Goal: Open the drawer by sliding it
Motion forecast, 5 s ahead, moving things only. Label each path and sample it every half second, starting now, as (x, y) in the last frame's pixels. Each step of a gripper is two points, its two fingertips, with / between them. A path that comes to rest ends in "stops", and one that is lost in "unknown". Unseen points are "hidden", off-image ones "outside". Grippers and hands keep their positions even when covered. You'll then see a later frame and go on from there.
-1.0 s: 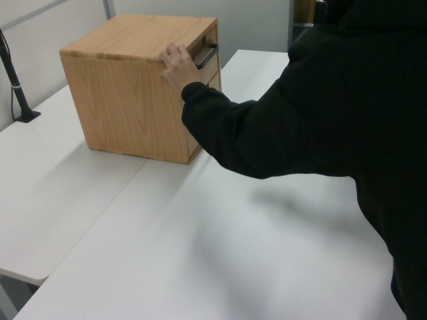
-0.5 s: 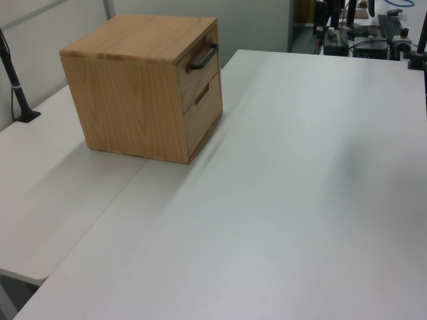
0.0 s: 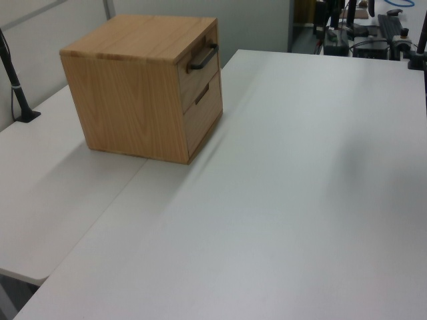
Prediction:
wooden drawer with black handle: (167, 67) (167, 67) (167, 67) (167, 67) (167, 67) (167, 67) (167, 67) (167, 67) (168, 67) (173, 67) (198, 69)
gripper: (334, 28)/(321, 39) (333, 28)/(321, 39) (320, 31)/(305, 41) (292, 46)/(266, 43) (255, 54)/(230, 38) (233, 65)/(212, 48) (219, 66)/(203, 53) (218, 65)/(206, 55) (212, 60)/(208, 56) (218, 61)/(214, 57) (247, 63)/(243, 60)

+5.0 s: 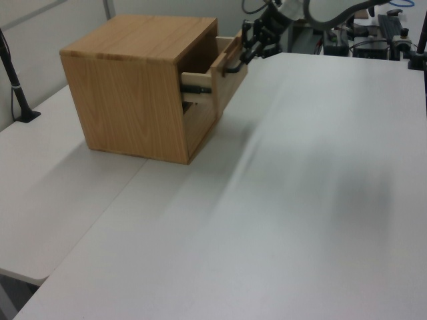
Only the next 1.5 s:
wooden drawer with black handle: (196, 69) (220, 72) (231, 73) (232, 73)
gripper: (245, 63)/(241, 59) (273, 65)/(268, 63) (285, 70)/(277, 67) (317, 65)/(292, 62)

